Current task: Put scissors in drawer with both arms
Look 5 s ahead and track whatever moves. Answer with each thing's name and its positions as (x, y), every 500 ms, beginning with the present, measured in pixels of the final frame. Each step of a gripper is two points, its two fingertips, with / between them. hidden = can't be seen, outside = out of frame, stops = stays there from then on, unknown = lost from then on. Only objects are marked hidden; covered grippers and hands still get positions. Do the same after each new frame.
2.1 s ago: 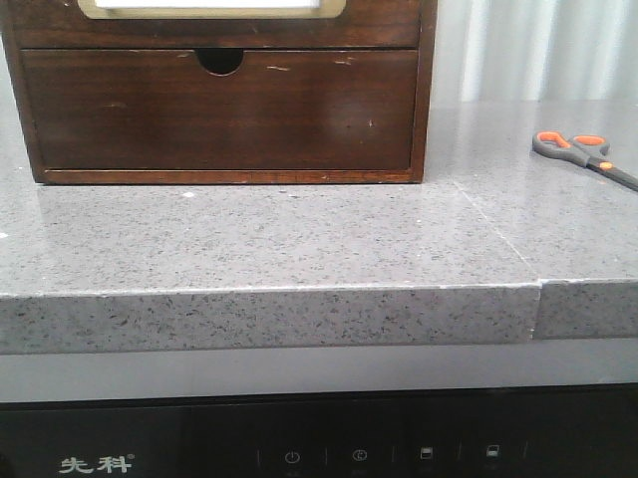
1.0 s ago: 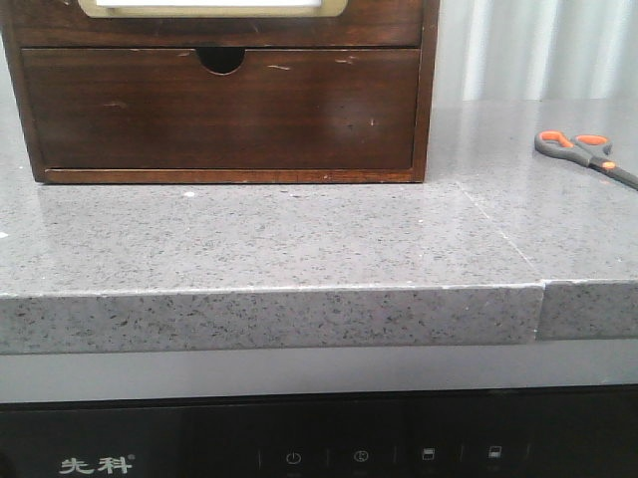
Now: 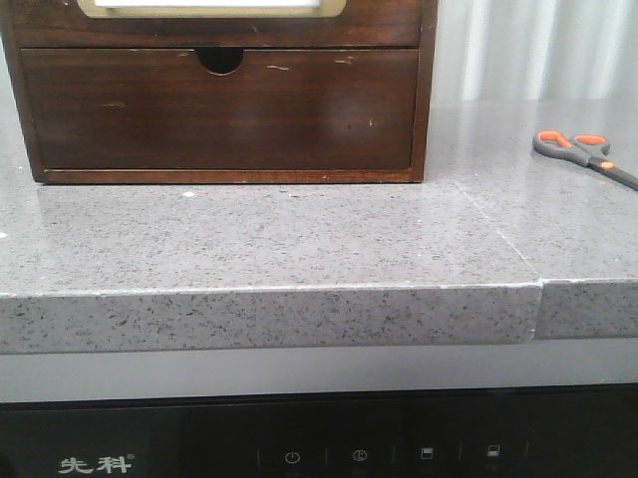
wooden drawer with white handle: (217, 22) (217, 22) (217, 22) (217, 22) (217, 22) (217, 22) (218, 22) (222, 26) (230, 35) (235, 39) (235, 39)
left gripper: outside outside outside outside (65, 68)/(55, 0) (118, 54)/(110, 0) (137, 29)/(131, 0) (113, 30)/(110, 0) (70, 55)/(64, 0) (57, 76)/(48, 0) outside

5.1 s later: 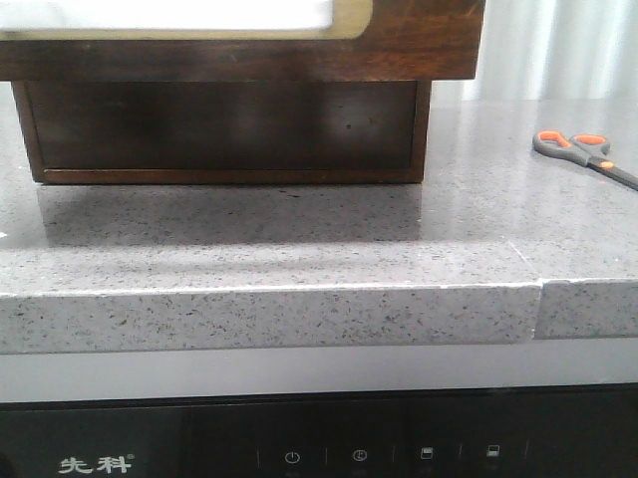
right gripper: outside outside outside outside (625, 142)/(614, 131) (599, 177)/(592, 165) (630, 181)/(615, 175) outside outside outside outside

